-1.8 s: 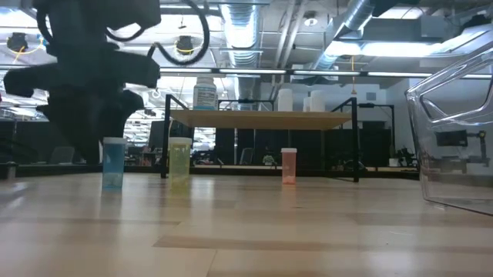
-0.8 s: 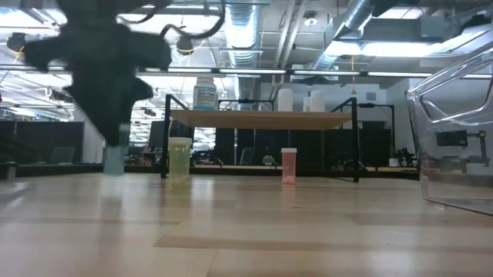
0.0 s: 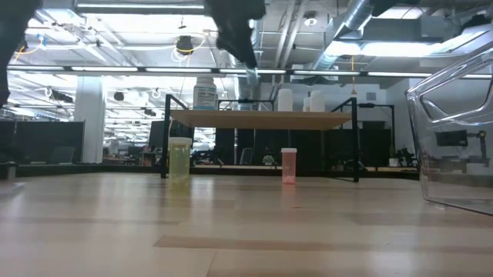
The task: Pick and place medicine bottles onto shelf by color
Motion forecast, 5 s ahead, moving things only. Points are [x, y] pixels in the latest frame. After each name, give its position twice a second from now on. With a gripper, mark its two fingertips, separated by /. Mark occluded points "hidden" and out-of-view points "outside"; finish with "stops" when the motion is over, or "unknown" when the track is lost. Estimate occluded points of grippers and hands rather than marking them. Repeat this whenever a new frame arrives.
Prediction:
blue pill bottle: [253, 78] [246, 101] stops
robot's left gripper: [251, 67]/[253, 67] [250, 100]/[252, 100] [248, 101]/[251, 100] [265, 58]/[268, 55] [229, 27]/[224, 14] [185, 37]/[180, 26] [170, 50]/[169, 49] [157, 38]/[155, 38] stops
robot's right gripper: [370, 3]/[373, 17] [370, 3]/[373, 17] [370, 4]/[373, 17] [369, 4]/[372, 17] [333, 44]/[337, 53] [342, 34]/[345, 41] [284, 23]/[294, 28] [262, 57]/[270, 59] [260, 80]/[265, 80] [248, 73]/[253, 74] [247, 74]/[251, 74]

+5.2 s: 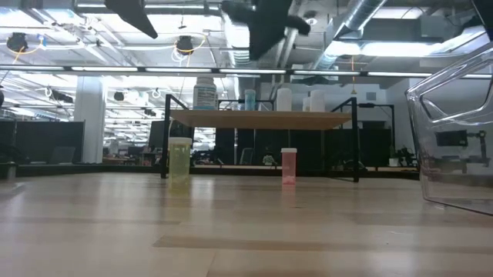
white medicine bottle: [285, 101] [285, 101] [285, 101] [285, 101] [285, 101] [290, 101] [300, 101] stops
robot's right gripper: [252, 61]/[256, 61] [262, 49]/[265, 50] [273, 65]/[275, 66] [266, 80]/[267, 81] [270, 91]/[271, 92] [276, 93]/[277, 94] [286, 97]/[287, 97] [277, 92]/[278, 92] [260, 35]/[262, 37] [307, 18]/[309, 22] [297, 47]/[308, 60]

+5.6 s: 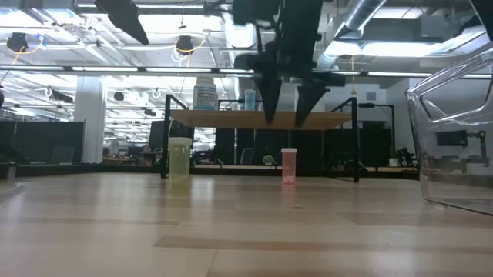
pink pill bottle: [289, 166] [289, 166] [289, 166] [289, 166] [289, 166] [282, 150] [257, 85] [265, 78] [267, 90] [267, 96] [267, 96]
robot's right gripper: [270, 122]/[299, 126] [275, 143]/[304, 143] [274, 153]/[302, 152] [275, 155]/[302, 154] [279, 155]/[300, 154] [284, 153]/[294, 153] [251, 56]/[259, 62] [262, 67]/[267, 71] [267, 80]/[270, 83] [268, 87]/[270, 89] [268, 87]/[269, 89]

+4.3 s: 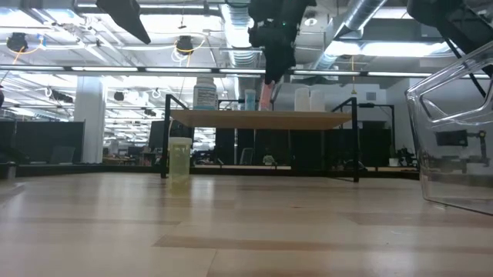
robot's left gripper: [149, 44]/[145, 39] [152, 41]/[149, 36] [152, 41]/[149, 36] [152, 41]/[149, 36] [152, 41]/[149, 36] [152, 41]/[149, 36] [161, 50]/[152, 43] [179, 67]/[159, 57] [178, 103]/[157, 96] [184, 110]/[161, 105] [197, 110]/[176, 106]
robot's right gripper: [267, 85]/[269, 87] [267, 87]/[269, 88] [267, 86]/[268, 88] [265, 95]/[266, 96] [265, 95]/[268, 97] [263, 82]/[266, 86] [292, 31]/[294, 41] outside outside outside/[362, 12] outside/[373, 20]

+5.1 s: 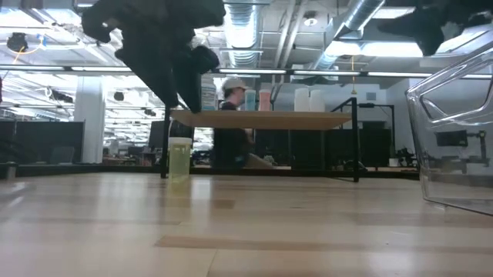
yellow pill bottle: [180, 162] [180, 162] [180, 162] [180, 162] [180, 162] [180, 162] [180, 162] [187, 154] [223, 112] [244, 79] [238, 96]
robot's left gripper: [197, 112]/[176, 108] [197, 136]/[172, 135] [196, 144]/[171, 143] [196, 145]/[171, 144] [195, 145]/[172, 144] [195, 145]/[173, 144] [196, 145]/[172, 147] [191, 146]/[174, 147] [225, 101]/[221, 99] [245, 70]/[245, 69] [237, 87]/[237, 86]
robot's right gripper: [385, 1]/[377, 26] [379, 35]/[374, 57] [375, 65]/[368, 82] [381, 91]/[377, 97] [388, 82]/[388, 83] [406, 72]/[405, 73] [410, 64]/[408, 65] stops

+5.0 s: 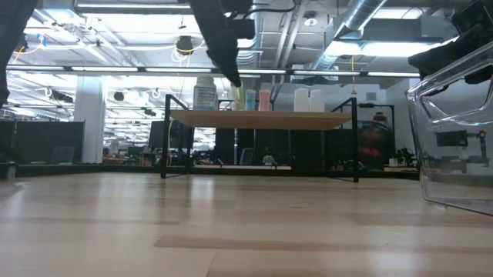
robot's left gripper: [237, 87]/[237, 86] [239, 86]/[239, 86] [239, 86]/[239, 86] [253, 38]/[256, 33] [248, 5]/outside outside [137, 46]/[132, 35] [123, 75]/[120, 66] [119, 101]/[116, 94] stops

